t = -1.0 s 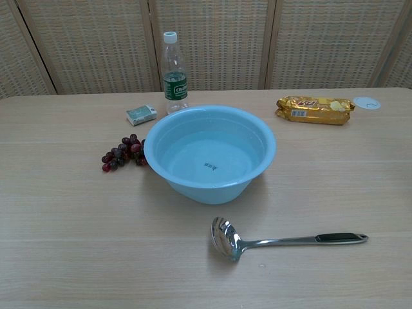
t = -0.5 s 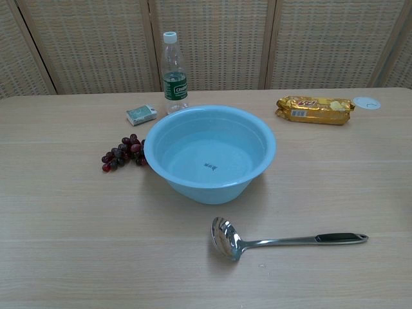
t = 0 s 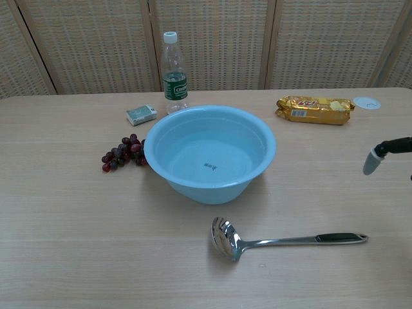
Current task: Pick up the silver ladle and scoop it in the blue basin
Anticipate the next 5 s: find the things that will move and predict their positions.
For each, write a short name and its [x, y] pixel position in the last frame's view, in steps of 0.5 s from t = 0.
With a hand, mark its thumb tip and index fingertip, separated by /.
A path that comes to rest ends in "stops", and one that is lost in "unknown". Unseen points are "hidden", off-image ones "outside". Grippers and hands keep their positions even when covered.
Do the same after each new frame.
silver ladle with black handle: [278, 241] [278, 241] [278, 241] [278, 241] [278, 241] [281, 242] [286, 239] [303, 223] [311, 205] [305, 152] [259, 105]
five-fingered robot hand: [411, 200]/[367, 172] [344, 234]/[323, 205] [324, 238]/[310, 216] [324, 247]/[311, 228] [323, 249]/[314, 233] [327, 245]/[321, 232] [338, 235]/[332, 222] [362, 219]/[355, 205] [377, 199]/[369, 184] [372, 144]/[363, 132] [309, 97]/[303, 90]

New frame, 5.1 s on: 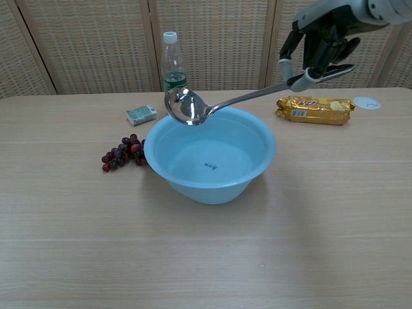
silver ladle with black handle: [248, 96] [236, 131] [256, 120] [252, 118] [245, 130] [244, 144] [248, 148] [247, 134] [245, 115] [249, 97] [256, 96]
five-fingered robot hand: [294, 89]/[288, 82] [270, 120]/[267, 114] [283, 109]/[279, 103] [281, 104]/[276, 97] [279, 119]/[274, 111] [279, 131]/[274, 124] [280, 133]/[275, 126] [278, 120]/[274, 114] [276, 101]/[271, 96] [279, 81]/[275, 76] [285, 80]/[281, 74]

